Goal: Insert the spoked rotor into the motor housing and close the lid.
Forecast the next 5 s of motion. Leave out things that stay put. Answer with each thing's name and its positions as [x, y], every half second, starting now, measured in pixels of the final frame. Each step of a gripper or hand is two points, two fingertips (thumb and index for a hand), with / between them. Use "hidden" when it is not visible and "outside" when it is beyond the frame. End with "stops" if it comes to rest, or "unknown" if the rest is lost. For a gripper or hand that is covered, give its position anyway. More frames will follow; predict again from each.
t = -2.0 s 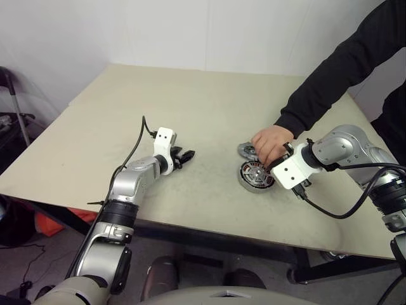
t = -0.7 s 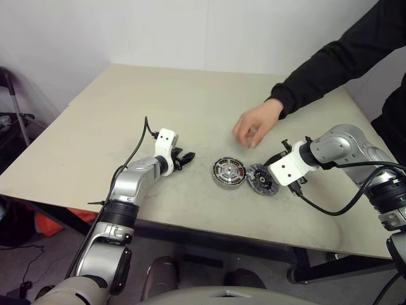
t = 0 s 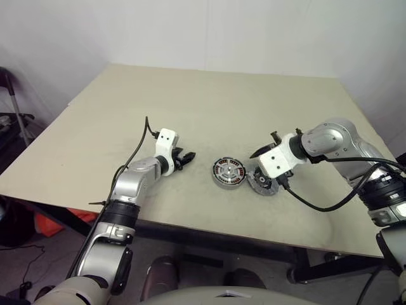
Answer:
round motor housing with spoked rotor: [229, 173] [229, 173] [230, 174] [230, 174] [232, 175] [228, 170] [194, 139] [174, 140] [168, 145] [165, 146] [163, 147]
grey round motor lid: [263, 179] [263, 179] [263, 181] [264, 182] [266, 182] [260, 174] [216, 133] [197, 137] [193, 140] [191, 140] [189, 140]
left gripper: [196, 153]/[184, 149] [199, 149]/[187, 146] [200, 147]/[189, 144] [205, 146]/[193, 144] [206, 150]/[195, 148] [205, 151]/[193, 148] [205, 151]/[193, 148] [200, 149]/[188, 146] [191, 150]/[182, 144] [179, 154]/[174, 142] [167, 157]/[166, 140]
right gripper: [254, 173]/[249, 158] [232, 168]/[233, 158] [246, 159]/[253, 163] [260, 184]/[264, 190] [258, 204]/[265, 212] [267, 204]/[273, 213] [264, 204]/[270, 210] [252, 176]/[265, 170] [248, 172]/[260, 159] [250, 169]/[259, 152] [251, 167]/[258, 146]
human hand: outside outside outside outside [322, 161]/[313, 162] [231, 154]/[224, 153] [193, 126]/[187, 125] [179, 130]/[173, 128] outside outside outside

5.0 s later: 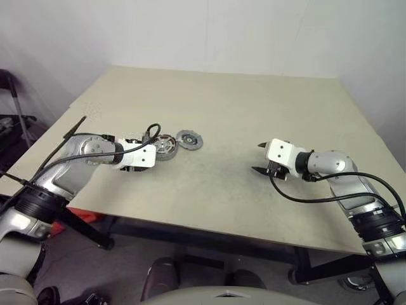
round motor housing with spoked rotor: [163, 147] [163, 147] [163, 147] [163, 147] [166, 147] [164, 144] [169, 142] [207, 121] [225, 146] [229, 151] [233, 158]
grey round motor lid: [189, 140] [189, 140] [189, 140] [189, 140] [192, 140] [185, 135] [190, 135] [232, 119] [249, 149] [256, 154] [264, 159]
left gripper: [167, 157]/[166, 140] [163, 157]/[167, 139] [163, 158]/[171, 141] [160, 159]/[170, 141] [165, 156]/[171, 141] [164, 153]/[168, 141] [167, 151]/[172, 139] [202, 130]/[207, 116] [218, 153]/[224, 137] [222, 159]/[229, 144] [225, 165]/[233, 148]
right gripper: [251, 167]/[258, 146] [251, 162]/[259, 140] [249, 156]/[257, 134] [246, 149]/[255, 128] [244, 149]/[253, 126] [240, 146]/[249, 123] [239, 147]/[248, 123] [249, 143]/[259, 120] [292, 133]/[308, 111] [292, 136]/[309, 114] [291, 139]/[309, 118]

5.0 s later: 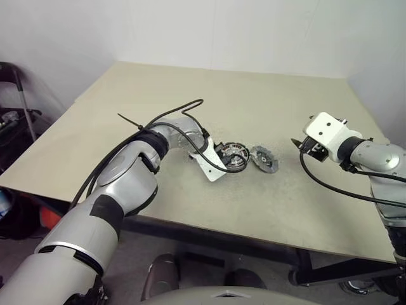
round motor housing with spoked rotor: [233, 158] [231, 158] [229, 157] [227, 157] [222, 157] [215, 156] stops
grey round motor lid: [264, 159] [263, 160] [261, 160] [259, 160] [253, 158] [244, 153] [239, 143] [221, 140] stops
left gripper: [225, 165]/[233, 148] [214, 156]/[219, 139] [220, 145]/[216, 134] [212, 150]/[205, 142] [201, 146]/[193, 139] [192, 138]/[183, 132] [193, 143]/[185, 137] [189, 144]/[181, 137] [179, 144]/[170, 138] [170, 146]/[161, 142] [171, 146]/[162, 142]
right gripper: [291, 139]/[309, 118] [271, 139]/[290, 121] [277, 145]/[286, 144] [270, 157]/[275, 161] [257, 157]/[260, 164] [243, 149]/[244, 158] [231, 132]/[232, 142] [223, 116]/[225, 123] [221, 125]/[227, 129] [216, 132]/[226, 133] [214, 136]/[225, 135]

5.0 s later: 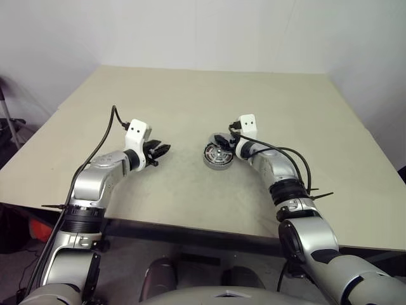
round motor housing with spoked rotor: [218, 156] [218, 156] [218, 158] [219, 162] stops
grey round motor lid: [222, 140] [221, 140] [221, 142] [220, 155] [219, 158] stops
right gripper: [214, 136]/[225, 135] [213, 138]/[226, 133] [213, 140]/[227, 133] [213, 155]/[225, 143] [210, 159]/[222, 146] [212, 159]/[223, 146] [211, 161]/[223, 147] [209, 165]/[219, 150] [211, 163]/[221, 149] stops

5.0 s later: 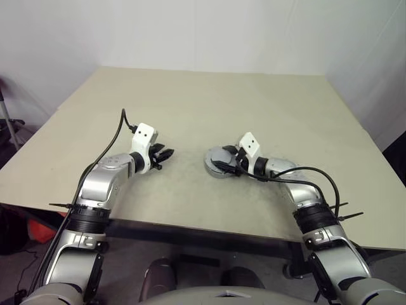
round motor housing with spoked rotor: [220, 164] [221, 165] [221, 165] [221, 166] [222, 166] [224, 167] [227, 169] [226, 168] [227, 169] [227, 169] [223, 167]
grey round motor lid: [220, 159] [221, 161] [221, 162] [221, 162] [222, 162] [224, 163] [227, 164] [226, 164] [227, 164] [227, 164] [223, 163]
left gripper: [174, 150]/[165, 146] [174, 151]/[166, 146] [188, 154]/[180, 151] [205, 157]/[198, 156] [211, 159]/[204, 158] [212, 160]/[205, 160] [213, 163]/[207, 162] [208, 161]/[202, 161] [211, 158]/[205, 159] [218, 160]/[212, 161] [213, 157]/[207, 159]
right gripper: [211, 162]/[222, 147] [213, 163]/[223, 149] [213, 164]/[224, 150] [213, 164]/[224, 150] [216, 159]/[230, 145] [227, 148]/[239, 143] [235, 155]/[242, 160] [236, 163]/[243, 170] [235, 161]/[241, 169] [231, 160]/[238, 169] [214, 161]/[222, 170]

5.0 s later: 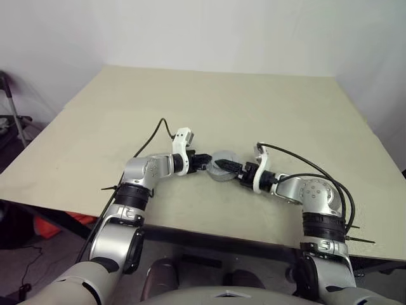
round motor housing with spoked rotor: [223, 167] [214, 155] [203, 141] [192, 126] [194, 126] [191, 127] [185, 135] stops
grey round motor lid: [223, 163] [214, 151] [203, 137] [192, 123] [194, 122] [191, 124] [185, 132] stops
left gripper: [213, 157]/[207, 159] [202, 150]/[197, 155] [190, 142]/[187, 149] [179, 133]/[177, 144] [180, 127]/[177, 138] [179, 124]/[176, 137] [178, 123]/[176, 143] [183, 122]/[181, 139] [189, 120]/[186, 135] [188, 120]/[184, 135] [185, 119]/[182, 135]
right gripper: [214, 161]/[222, 170] [207, 151]/[214, 161] [197, 137]/[204, 148] [187, 123]/[194, 136] [188, 123]/[195, 136] [187, 126]/[194, 138] [180, 134]/[188, 146] stops

